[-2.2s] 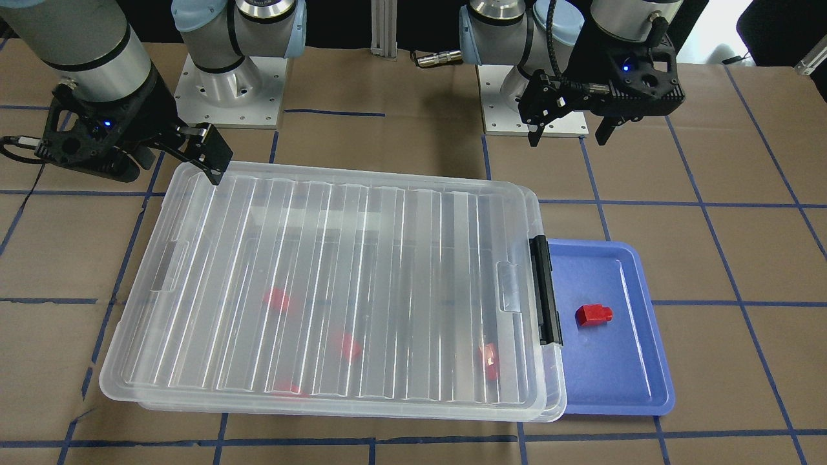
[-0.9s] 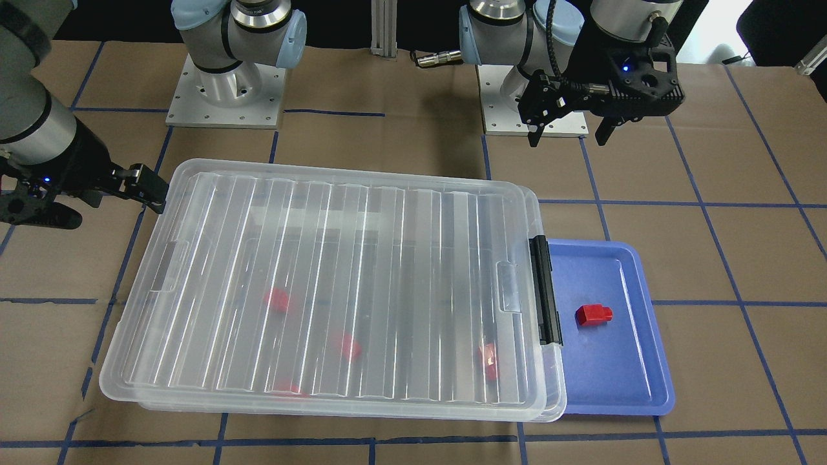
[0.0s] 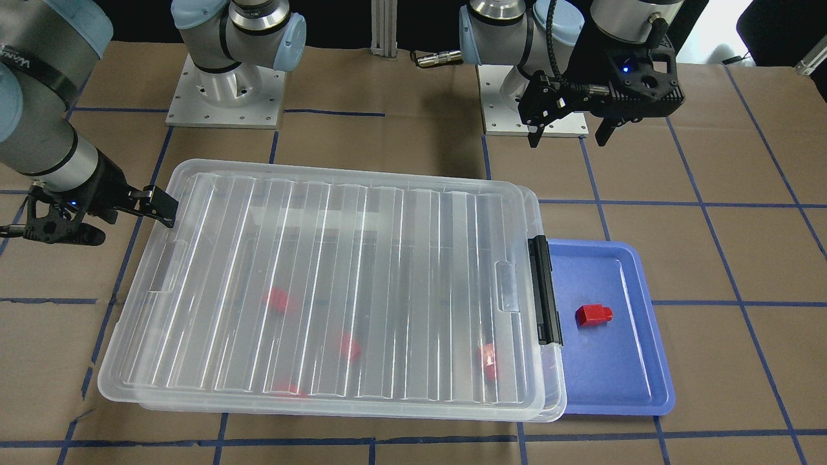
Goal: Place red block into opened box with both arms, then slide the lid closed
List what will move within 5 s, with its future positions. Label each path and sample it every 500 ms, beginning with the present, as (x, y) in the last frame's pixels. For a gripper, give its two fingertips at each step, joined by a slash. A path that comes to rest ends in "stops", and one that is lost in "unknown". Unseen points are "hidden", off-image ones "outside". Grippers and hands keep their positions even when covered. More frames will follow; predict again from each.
clear plastic box lid: (332, 284) (288, 283) (223, 278) (194, 276) (189, 276) stops
red block: (593, 314) (593, 314) (593, 314) (593, 314) (593, 314) (593, 314) (593, 314) (593, 314) (590, 296) (586, 275) (582, 254)
robot's left gripper: (595, 142)/(534, 143) (597, 144)/(535, 141) (602, 162)/(544, 135) (617, 192)/(576, 149) (639, 224)/(610, 176) (637, 282)/(618, 233) (615, 322)/(603, 274) (597, 327)/(588, 283) (592, 321)/(587, 294) (599, 315)/(595, 297) (595, 270)/(589, 251)
robot's right gripper: (170, 221)/(117, 218) (127, 226)/(69, 223) (61, 215)/(3, 209) (26, 206)/outside outside (2, 176)/outside (87, 167)/(24, 146) (188, 163)/(123, 147) (202, 167)/(137, 152) (205, 172)/(140, 157) (205, 173)/(140, 159)

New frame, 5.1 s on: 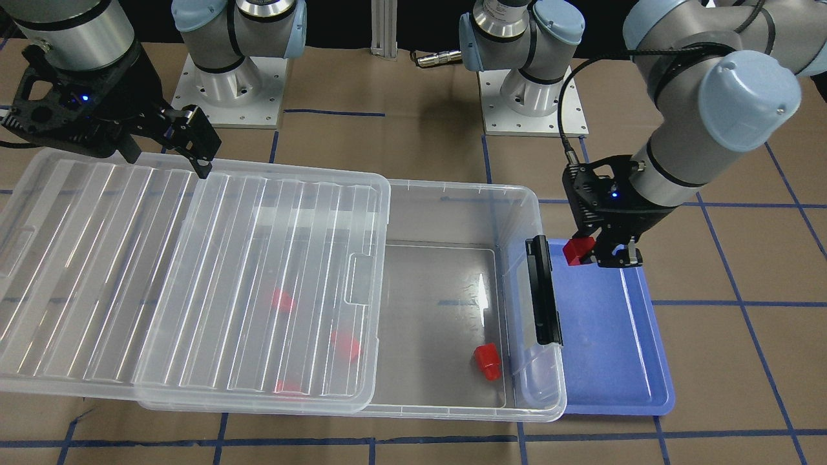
clear plastic box lid: (182, 275) (182, 275) (182, 275) (182, 275) (182, 275) (182, 275) (186, 276) (191, 277) (202, 278) (252, 281) (302, 285)
red block: (581, 249) (512, 261) (461, 273) (454, 286) (448, 296) stops
robot's left gripper: (583, 261)/(577, 241) (499, 259)/(496, 240) (457, 279)/(456, 262) (449, 296)/(448, 279) (453, 301)/(449, 261) (479, 247)/(470, 197) (534, 204)/(502, 157) (569, 186)/(510, 163) (579, 187)/(517, 184) stops
robot's right gripper: (204, 173)/(140, 159) (203, 173)/(138, 159) (201, 174)/(136, 159) (187, 175)/(121, 161) (151, 177)/(84, 164) (14, 184)/outside outside outside (23, 225)/outside (80, 221)/(29, 217) (124, 224)/(71, 222)

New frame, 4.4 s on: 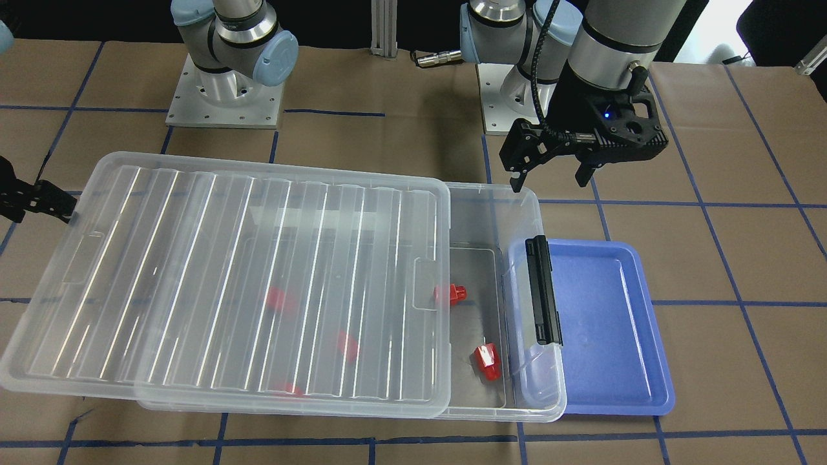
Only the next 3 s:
clear plastic box lid: (246, 280) (296, 284) (318, 285) (323, 285) stops
robot's right gripper: (73, 222)/(22, 218) (119, 223)/(66, 221) (149, 226)/(96, 224) (131, 205)/(71, 201) (182, 185)/(119, 175) (205, 181)/(140, 171) (206, 179)/(141, 169)

